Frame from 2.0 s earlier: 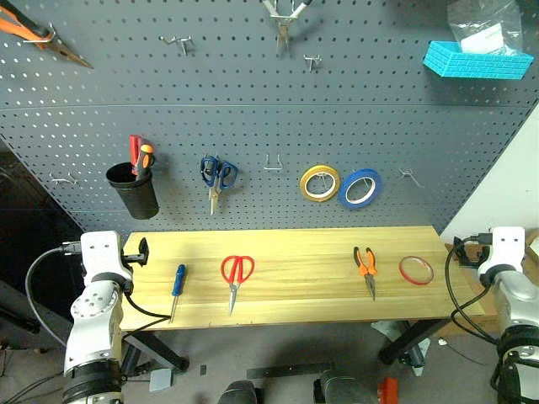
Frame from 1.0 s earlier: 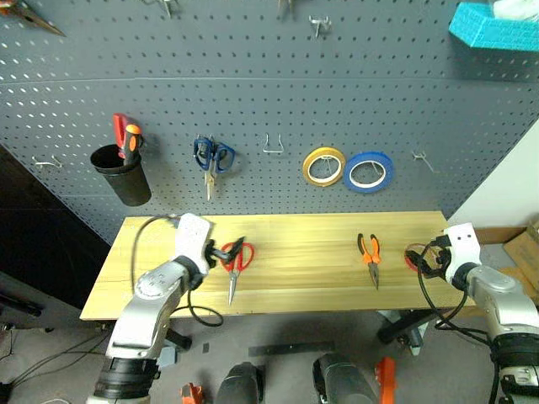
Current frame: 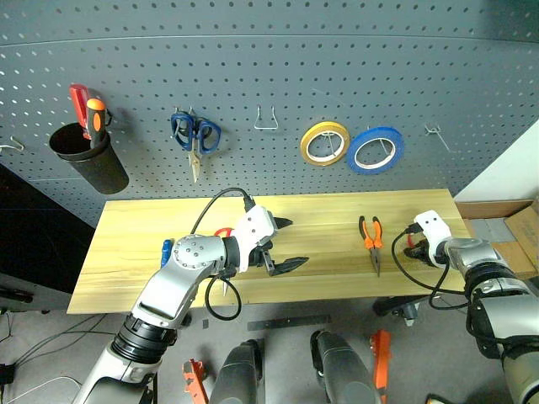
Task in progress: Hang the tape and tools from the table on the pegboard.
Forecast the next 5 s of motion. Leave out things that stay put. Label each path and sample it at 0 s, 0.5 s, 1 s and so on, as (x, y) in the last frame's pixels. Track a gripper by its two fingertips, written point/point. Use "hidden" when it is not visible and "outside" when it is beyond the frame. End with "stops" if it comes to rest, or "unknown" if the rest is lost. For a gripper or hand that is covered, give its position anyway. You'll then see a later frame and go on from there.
red tape roll: (423, 240) (428, 242) (443, 183) (451, 139) (423, 142) (420, 140) (422, 141) (421, 141) (418, 139) (424, 143) (430, 146)
orange and black pliers: (372, 242) (375, 242) (368, 240) (368, 240) (369, 239) (369, 239) (368, 238) (366, 236) (328, 207) (291, 135) (265, 59)
blue-handled screwdriver: (165, 265) (168, 263) (162, 267) (162, 267) (162, 267) hidden hidden hidden (158, 274) (162, 266) (166, 261)
left gripper: (309, 258)/(293, 222) (327, 268)/(312, 227) (344, 253)/(329, 210) (350, 244)/(335, 201) (334, 240)/(318, 199) (291, 245)/(280, 209) (291, 242)/(279, 207) (282, 237)/(267, 204) (246, 218)/(220, 194) (231, 203)/(201, 181) (225, 189)/(190, 167)
right gripper: (404, 251)/(426, 234) (416, 252)/(425, 245) (418, 194)/(424, 192) (427, 146)/(433, 143) (380, 191)/(412, 183) (355, 237)/(384, 230) (357, 237)/(380, 233) (361, 233)/(370, 231) (323, 211)/(334, 208) (285, 147)/(298, 142) (259, 78)/(273, 73)

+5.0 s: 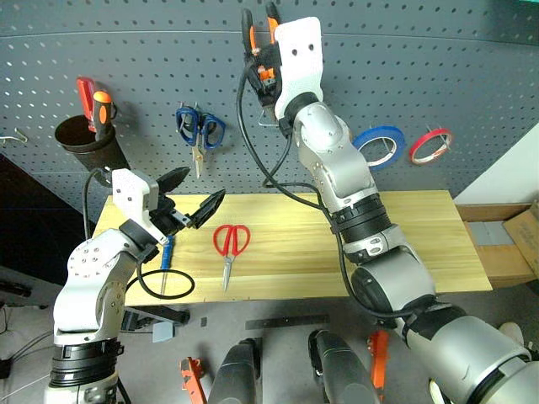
orange and black pliers: (265, 59) (271, 81) (275, 101) (276, 109) (276, 109) (276, 109) (277, 109) (276, 110) (274, 110) stops
left gripper: (225, 189)/(190, 167) (231, 186)/(197, 163) (233, 184)/(199, 162) (235, 186)/(201, 165) (234, 189)/(200, 170) (233, 195)/(198, 178) (229, 208)/(195, 194) (226, 231)/(194, 220) (236, 267)/(208, 260) (239, 262)/(221, 261) (227, 255)/(223, 254)
right gripper: (259, 78)/(273, 73) (262, 106)/(279, 99) (262, 131)/(284, 121) (258, 161)/(287, 143) (264, 185)/(290, 165) (268, 204)/(293, 182) (274, 226)/(297, 199) (281, 250)/(300, 220) (282, 265)/(298, 232) (287, 266)/(303, 232) (290, 261)/(306, 227)

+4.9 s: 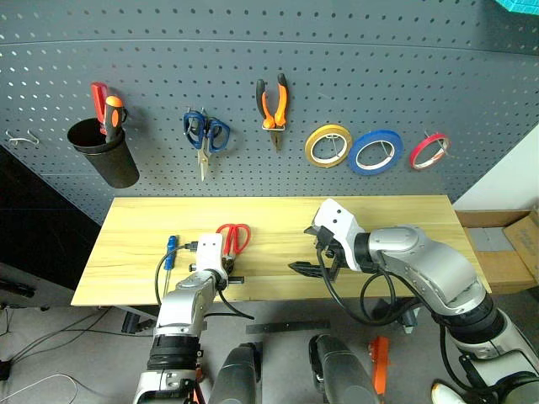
red-handled scissors: (232, 248) (216, 213) (181, 160) (200, 149) (201, 153) (191, 145) (196, 145) (193, 145) (191, 145) (195, 145) (203, 144)
blue-handled screwdriver: (169, 261) (164, 263) (167, 263) (168, 263) (167, 264) hidden (167, 264) (165, 265) (153, 253) (130, 207) (104, 146)
left gripper: (231, 261)/(227, 260) (212, 230)/(207, 229) (179, 184)/(171, 183) (195, 172)/(187, 170) (203, 182)/(191, 178) (209, 215)/(176, 203) (171, 253)/(137, 248) (169, 259)/(146, 257) (157, 247)/(147, 247) (136, 200)/(126, 201) (111, 140)/(98, 141)
right gripper: (288, 264)/(304, 231) (296, 247)/(314, 212) (291, 242)/(305, 201) (288, 225)/(304, 184) (272, 188)/(296, 147) (268, 205)/(290, 168) (244, 243)/(265, 214) (234, 242)/(253, 215) (234, 241)/(253, 213) (229, 228)/(251, 196) (225, 208)/(247, 172)

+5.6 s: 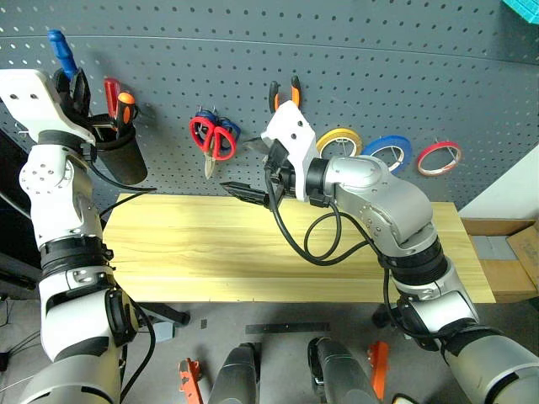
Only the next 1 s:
blue-handled screwdriver: (72, 72) (93, 111) (108, 136)
left gripper: (80, 68)/(65, 70) (107, 98)/(76, 103) (127, 119)/(87, 125)
right gripper: (220, 183)/(243, 144) (227, 179)/(252, 139) (241, 175)/(267, 136)

